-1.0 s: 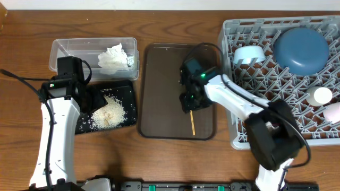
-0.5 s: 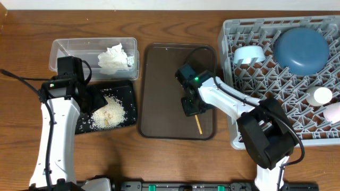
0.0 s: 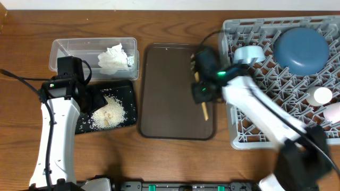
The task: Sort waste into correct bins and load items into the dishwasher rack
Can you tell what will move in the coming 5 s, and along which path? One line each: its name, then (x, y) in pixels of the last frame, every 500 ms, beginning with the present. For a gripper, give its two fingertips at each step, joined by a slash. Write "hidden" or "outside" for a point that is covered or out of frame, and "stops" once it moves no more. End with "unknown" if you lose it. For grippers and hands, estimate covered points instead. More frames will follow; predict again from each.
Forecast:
wooden chopstick: (200, 89) (232, 82) (238, 93) (240, 98) stops
robot's left gripper: (84, 112)/(101, 102) (84, 112)/(101, 102) (84, 112)/(101, 102) (89, 105)/(105, 95) (117, 97)/(135, 96) (109, 108)/(127, 107) (95, 114)/(122, 114) stops
robot's right gripper: (203, 92)/(203, 92) (239, 87)/(239, 87) (236, 95)/(242, 95) (230, 85)/(243, 85) (228, 80)/(249, 81) (240, 88)/(267, 90) (250, 105)/(279, 105) (249, 114)/(278, 115) (251, 113)/(281, 113) (250, 110)/(280, 108) (248, 108)/(277, 106)

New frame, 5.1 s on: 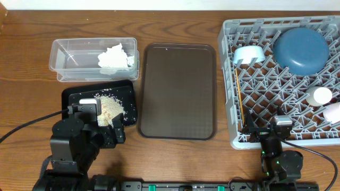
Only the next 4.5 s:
robot's left gripper: (94, 115)/(123, 115) (94, 115)/(123, 115) (94, 115)/(123, 115) (92, 116)/(121, 116) (96, 118)/(123, 118) (98, 106)/(125, 107) (100, 109)/(126, 109) stops

